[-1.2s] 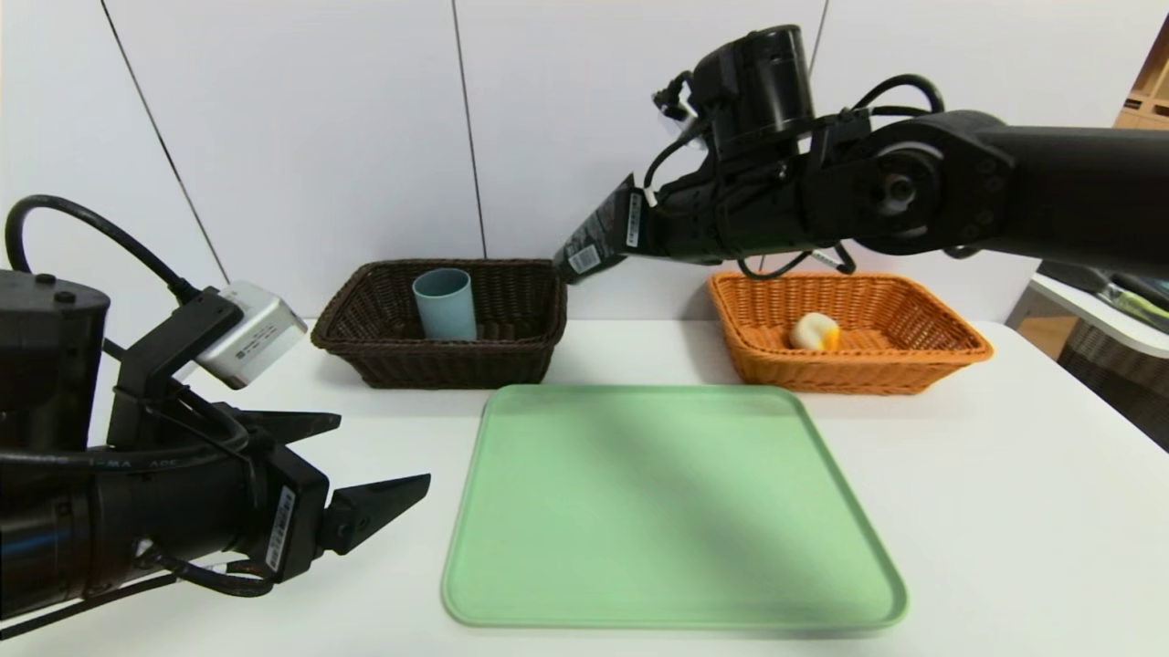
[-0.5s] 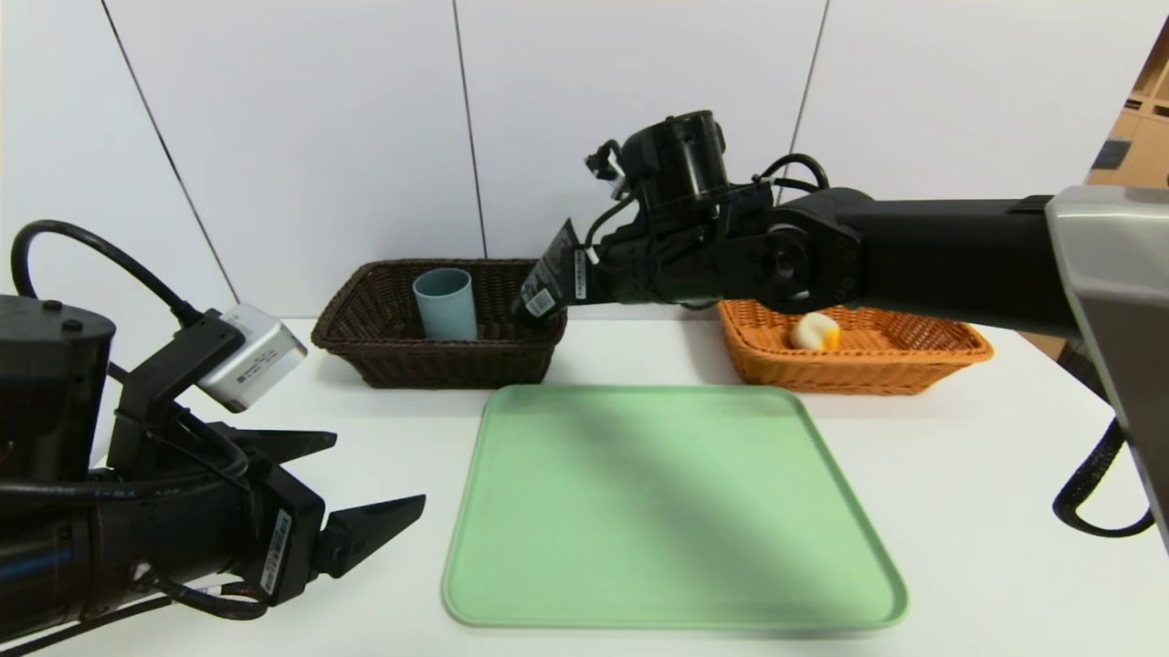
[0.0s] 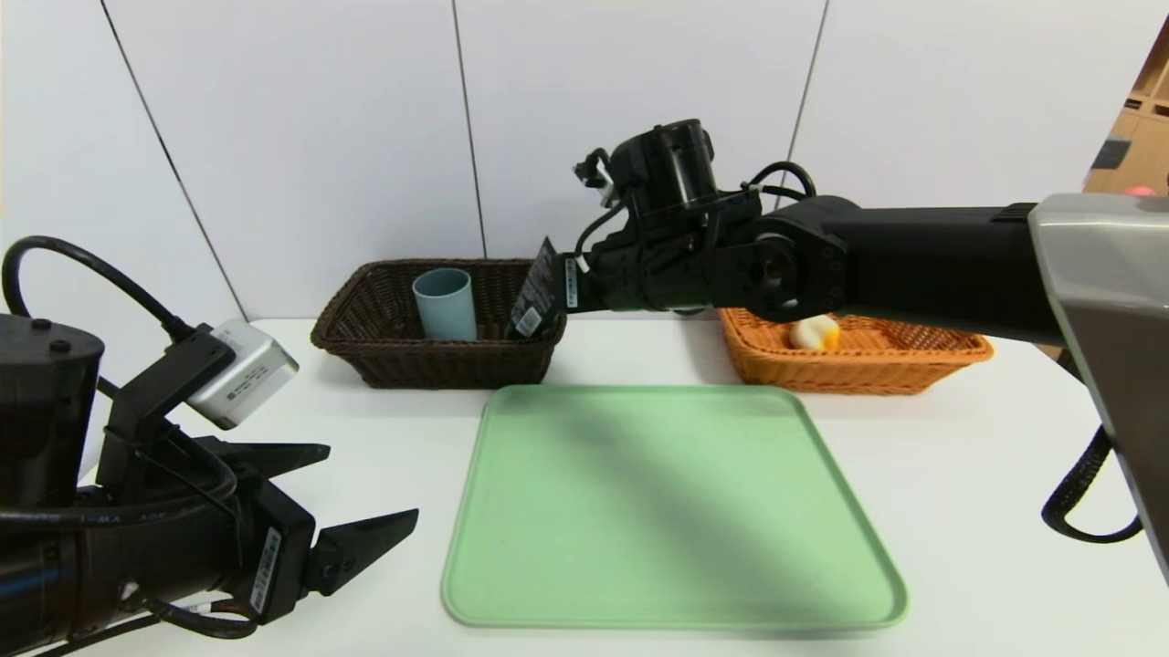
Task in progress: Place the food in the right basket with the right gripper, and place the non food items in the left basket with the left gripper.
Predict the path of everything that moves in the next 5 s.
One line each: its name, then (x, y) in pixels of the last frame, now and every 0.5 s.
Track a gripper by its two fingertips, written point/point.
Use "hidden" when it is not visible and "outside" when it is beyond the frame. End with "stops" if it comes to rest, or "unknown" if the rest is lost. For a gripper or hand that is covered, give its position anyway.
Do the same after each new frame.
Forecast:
black face wash tube: (533, 297) (521, 299) (510, 301) stops
robot's left gripper: (327, 455)/(412, 513) (326, 455)/(411, 513) (320, 449)/(405, 506) (290, 433)/(379, 486) (164, 415)/(275, 455) outside/(109, 469) outside outside outside outside outside
robot's right gripper: (553, 281)/(564, 280) (529, 275)/(581, 271) (581, 243)/(647, 244) (714, 210)/(789, 223) (884, 230)/(981, 248) (1125, 327)/outside outside outside outside outside outside

